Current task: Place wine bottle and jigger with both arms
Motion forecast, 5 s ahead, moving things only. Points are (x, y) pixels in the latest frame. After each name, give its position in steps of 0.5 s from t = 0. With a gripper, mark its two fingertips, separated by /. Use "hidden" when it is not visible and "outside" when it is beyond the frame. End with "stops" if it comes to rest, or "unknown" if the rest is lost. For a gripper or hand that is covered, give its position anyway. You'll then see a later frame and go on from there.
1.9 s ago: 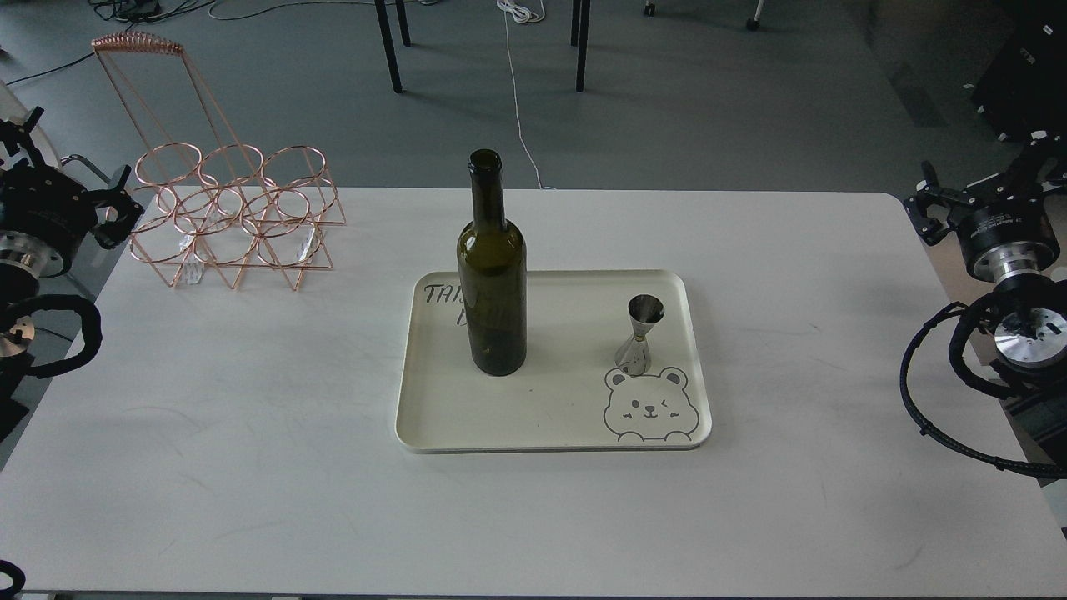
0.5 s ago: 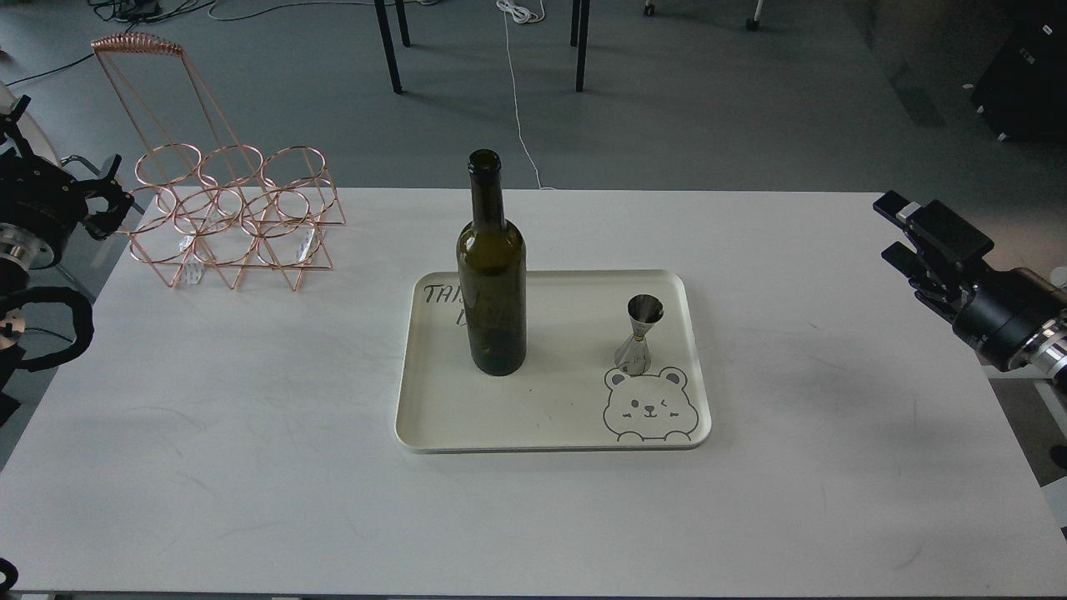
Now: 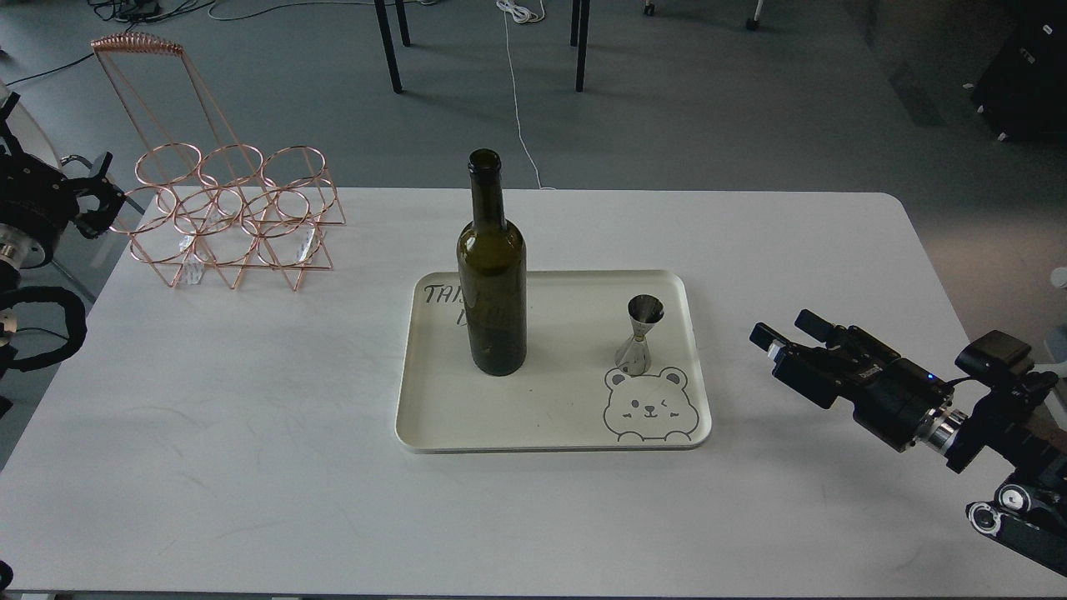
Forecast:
steel jigger: (640, 333) (640, 333) (640, 333) (640, 333) (639, 332) (664, 314) (798, 278) (868, 309) (866, 321) (861, 327) (858, 330)
robot's left gripper: (18, 98)/(105, 150) (14, 98)/(101, 150) (2, 90)/(92, 143) (2, 71)/(93, 126) outside/(73, 122) outside/(60, 120) outside/(57, 126) outside/(68, 129) stops
robot's right gripper: (754, 337)/(793, 326) (677, 358)/(708, 331) (635, 358)/(658, 333) (621, 348)/(638, 331) (621, 339)/(624, 336) (639, 301)/(640, 300) (786, 279)/(787, 279) (854, 311)/(860, 311) (844, 319)/(860, 317) (831, 330)/(863, 325) (825, 343)/(863, 337)

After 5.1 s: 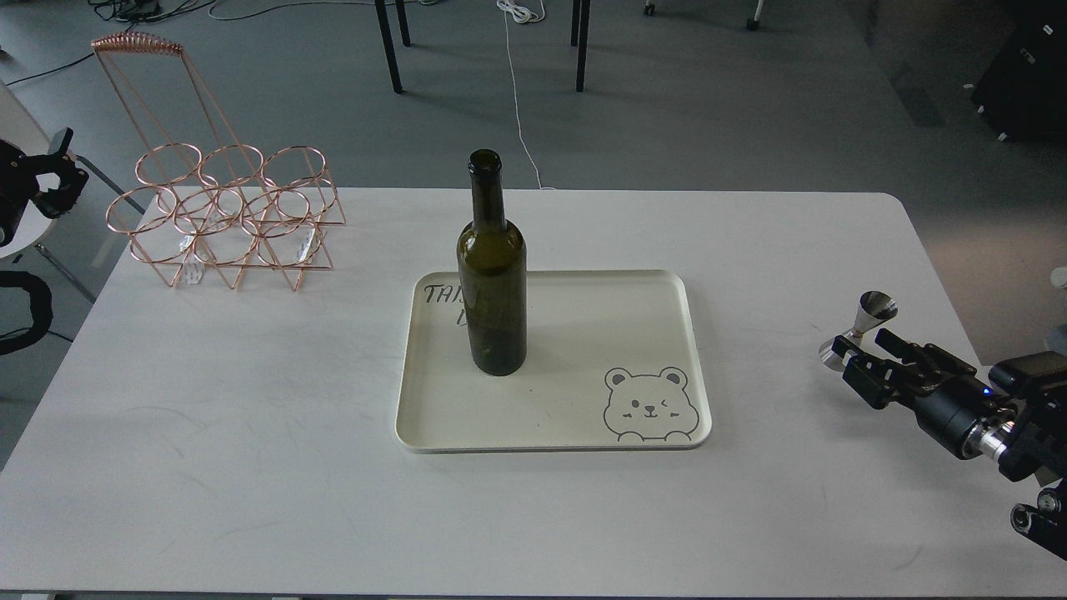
dark green wine bottle: (492, 277) (492, 277) (492, 277) (492, 277) (492, 277) (492, 277) (492, 277) (492, 277) (492, 277) (461, 245) (382, 170)
robot's left gripper: outside/(65, 126) outside/(67, 123) outside/(47, 107) outside/(62, 56) (264, 32)/(261, 97) (429, 197)/(379, 164) (506, 237)/(461, 184) (510, 219)/(480, 188) (507, 218)/(487, 197) (500, 200)/(488, 189) (393, 104)/(379, 94)
robot's right gripper: (837, 352)/(876, 346) (939, 333)/(990, 326) (1021, 109)/outside (1030, 15)/(1031, 76) outside/(1000, 103) outside/(1026, 107) outside/(1027, 112) outside/(1041, 118) outside/(1038, 119) outside/(1040, 118) outside/(1046, 118)

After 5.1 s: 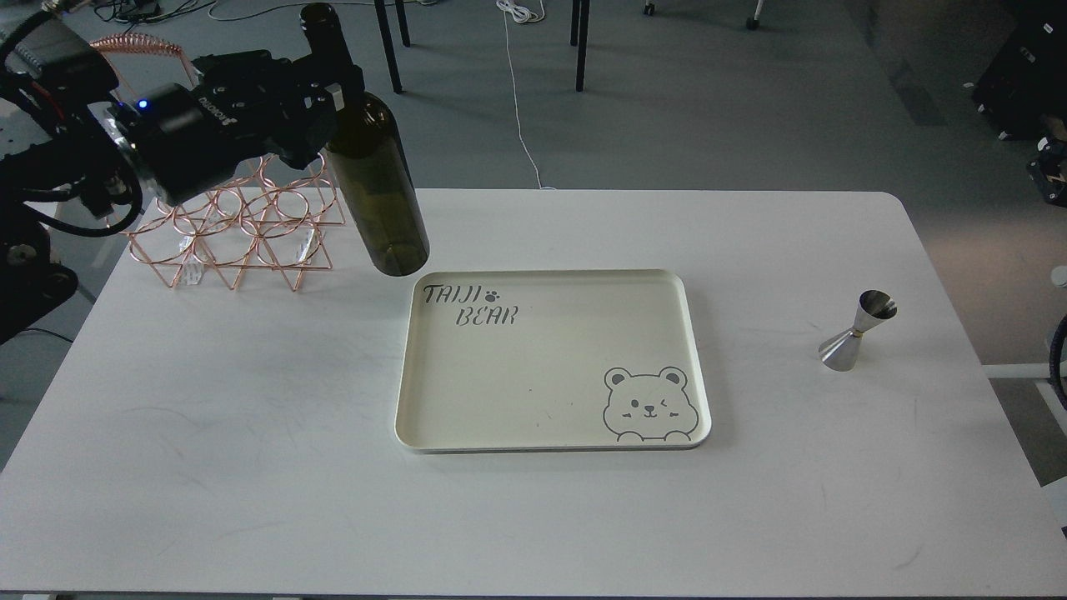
dark green wine bottle: (368, 157) (257, 77) (225, 96) (233, 105) (247, 115) (247, 128) (247, 141) (252, 164) (262, 187) stops
robot's left gripper: (366, 82)/(352, 73) outside outside (220, 12)/(205, 5) (222, 32)/(207, 26) (213, 34)/(197, 28) (231, 64)/(211, 56) (237, 77)/(212, 68) (241, 89)/(214, 80) (226, 45)/(170, 52) outside/(79, 5)

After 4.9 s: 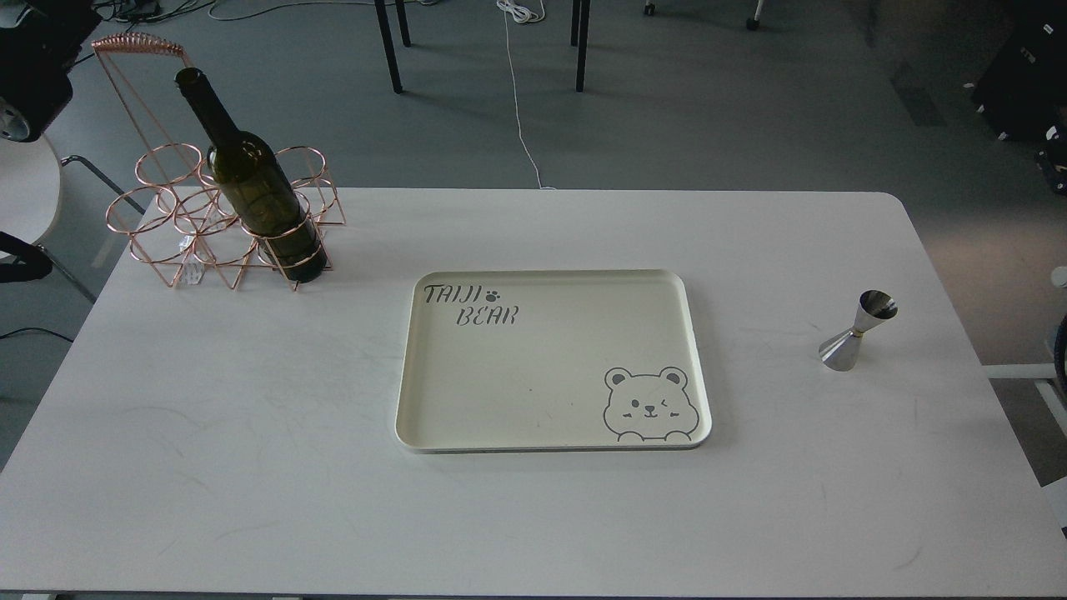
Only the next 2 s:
robot's left gripper: outside/(92, 8) outside/(82, 27) outside/(64, 112) (10, 107)/(104, 153) unknown
robot's right gripper: outside/(1055, 105) outside/(1043, 111) outside/(995, 157) (1065, 183)/(978, 220) unknown

